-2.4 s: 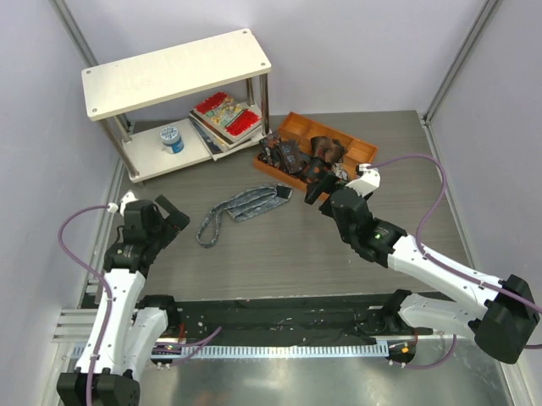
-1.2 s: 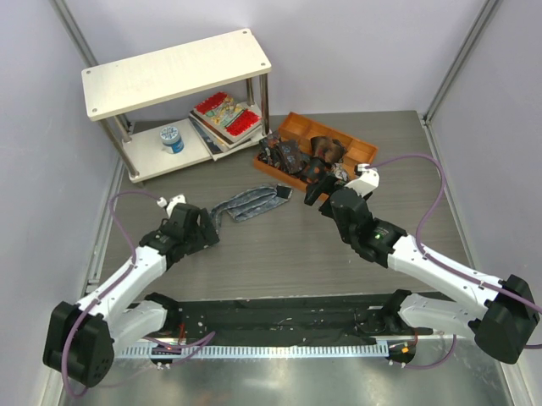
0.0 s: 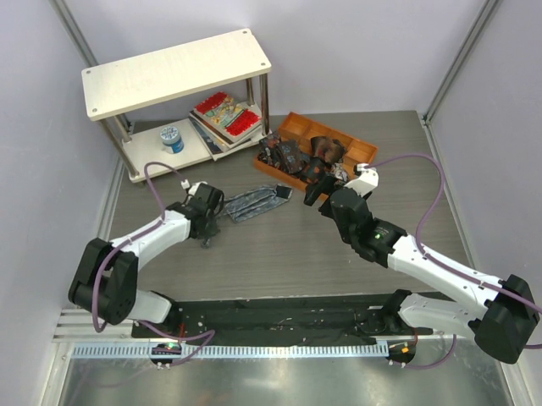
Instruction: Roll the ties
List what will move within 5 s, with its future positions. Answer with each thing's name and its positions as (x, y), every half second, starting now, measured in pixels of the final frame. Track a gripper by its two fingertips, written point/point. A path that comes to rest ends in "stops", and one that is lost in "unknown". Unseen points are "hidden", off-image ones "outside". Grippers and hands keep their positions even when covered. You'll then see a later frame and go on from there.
gray patterned tie: (248, 206) (248, 205) (247, 203) (236, 206) (225, 209) (223, 215) (217, 216) (230, 230) (259, 241) (291, 240) (315, 240)
robot's left gripper: (208, 234)/(209, 234) (201, 218)/(202, 218) (209, 197)/(209, 197) (167, 192)/(167, 192) (151, 202)/(151, 202) (146, 207)/(147, 207) (141, 209)/(141, 209) (153, 212)/(153, 212) (181, 217)/(181, 217) (214, 218)/(215, 218) (218, 228)/(224, 228)
robot's right gripper: (309, 187)/(336, 197) (309, 187)/(336, 197) (298, 191)/(323, 201) (280, 193)/(303, 205) (276, 201)/(293, 214) (278, 197)/(286, 204) (277, 198)/(277, 198) (296, 218)/(296, 219) (334, 223)/(334, 223) (372, 219)/(373, 219) (397, 224)/(398, 225)

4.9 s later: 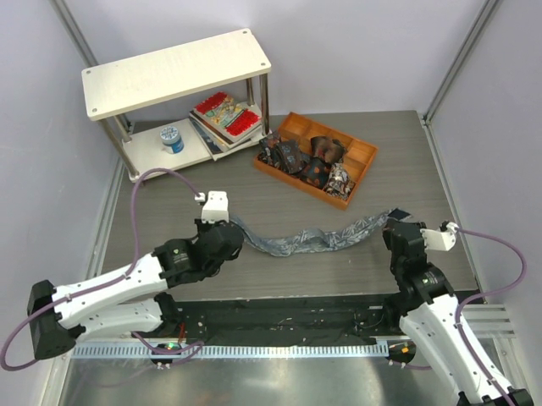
robot's left gripper: (221, 225)/(221, 225) (199, 237)/(229, 237) (188, 242)/(216, 235) (186, 246)/(209, 238) (187, 247)/(207, 239) (187, 246)/(206, 238) (187, 246)/(206, 238) (187, 246)/(205, 238) (180, 246)/(197, 236) (177, 247)/(189, 237) (182, 255)/(190, 247)
robot's right gripper: (391, 222)/(391, 222) (399, 217)/(409, 240) (384, 210)/(397, 230) (392, 225)/(398, 235) (379, 229)/(385, 237) (376, 230)/(383, 238) (376, 233)/(376, 233) (389, 221)/(389, 221) (401, 231)/(402, 231) (394, 224)/(404, 237) (389, 222)/(397, 233)

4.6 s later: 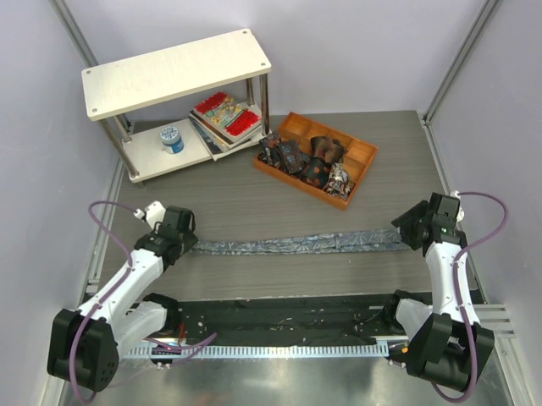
gray patterned tie: (312, 244) (312, 244) (312, 244) (312, 245) (312, 245) (312, 245) (312, 245) (312, 245) (314, 244) (318, 244) (322, 244)
robot's left gripper: (179, 247)/(189, 238) (182, 257)/(191, 248) (181, 254)/(189, 247) (184, 250)/(185, 250) (184, 248)/(184, 248) (184, 246)/(185, 245) (184, 245)/(184, 245) (184, 244)/(185, 244) (193, 245)/(193, 245) (202, 241)/(202, 241) (214, 241)/(215, 241)
robot's right gripper: (394, 223)/(403, 236) (389, 221)/(397, 233) (387, 221)/(394, 232) (340, 220)/(342, 221) (240, 230)/(240, 230) (206, 239)/(206, 239) (200, 246)/(200, 246) (199, 253)/(199, 253) (200, 248)/(200, 248) (210, 238)/(211, 238) (257, 215)/(257, 215)

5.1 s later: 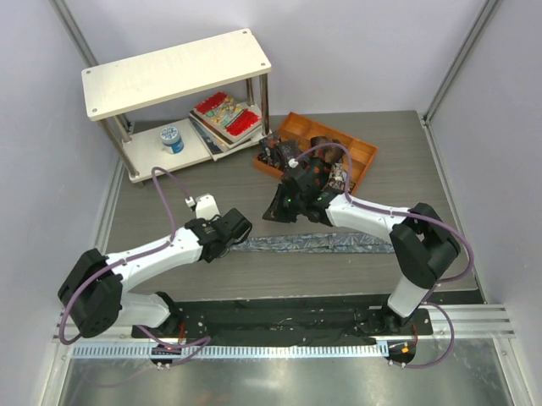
robot's left gripper: (216, 242)/(217, 242) (227, 243)/(228, 243) (230, 243)/(242, 238) (216, 234)/(228, 229) (198, 234)/(200, 233) (207, 256)/(207, 256) (210, 253)/(210, 253) (207, 251)/(208, 251) (197, 248)/(210, 240) (210, 243)/(219, 238) (211, 248)/(217, 244)
robot's right gripper: (265, 217)/(265, 217) (271, 225)/(271, 226) (275, 222)/(276, 222) (266, 218)/(266, 218) (220, 220)/(220, 220) (214, 227)/(214, 227) (221, 240)/(221, 240) (228, 243)/(229, 243) stops

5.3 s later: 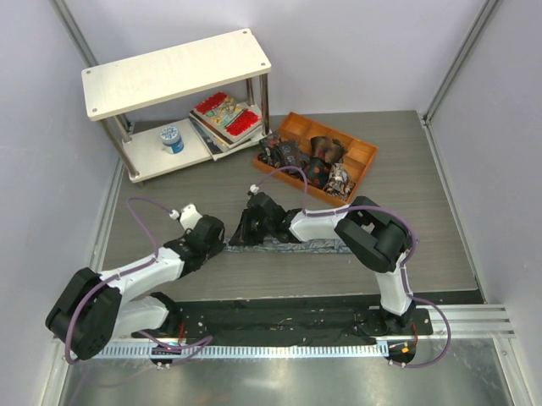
robot's left gripper: (217, 243)/(218, 242) (210, 245)/(210, 244) (204, 244)/(205, 244) (203, 245)/(204, 245) (203, 245)/(203, 244) (203, 244)/(203, 244) (199, 245)/(200, 244) (198, 244)/(198, 244) (198, 244)/(198, 244) (204, 237)/(204, 237) (219, 236)/(220, 236)
robot's right gripper: (231, 243)/(232, 243) (232, 231)/(232, 231) (227, 249)/(228, 249) (227, 255)/(227, 255) (219, 258)/(219, 258) (224, 254)/(224, 254) (228, 255)/(228, 255) (225, 242)/(225, 242) (222, 241)/(222, 241) (217, 243)/(218, 243) (217, 242)/(218, 242)

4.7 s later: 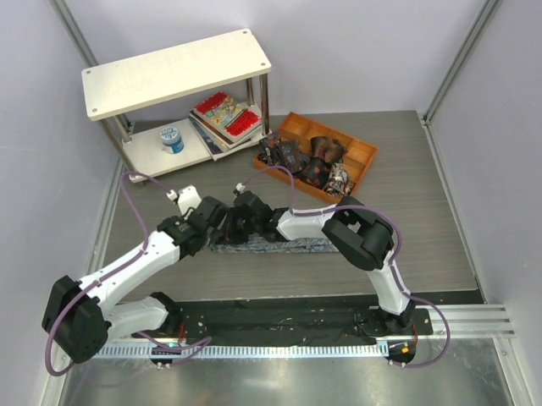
robot's left gripper: (210, 234)/(210, 234) (222, 238)/(223, 238) (228, 239)/(229, 239) (229, 241)/(240, 238) (215, 231)/(231, 225) (212, 260)/(212, 260) (216, 259)/(216, 259) (215, 253)/(215, 253) (213, 249)/(215, 248) (214, 248)/(216, 247) (218, 252)/(220, 251)
robot's right gripper: (216, 242)/(216, 242) (224, 243)/(225, 244) (238, 234)/(238, 234) (256, 230)/(256, 230) (239, 225)/(240, 225) (223, 233)/(223, 233) (230, 241)/(230, 241) (236, 245)/(236, 246) (238, 246)/(238, 247) (223, 210)/(227, 212) (222, 221)/(227, 223)

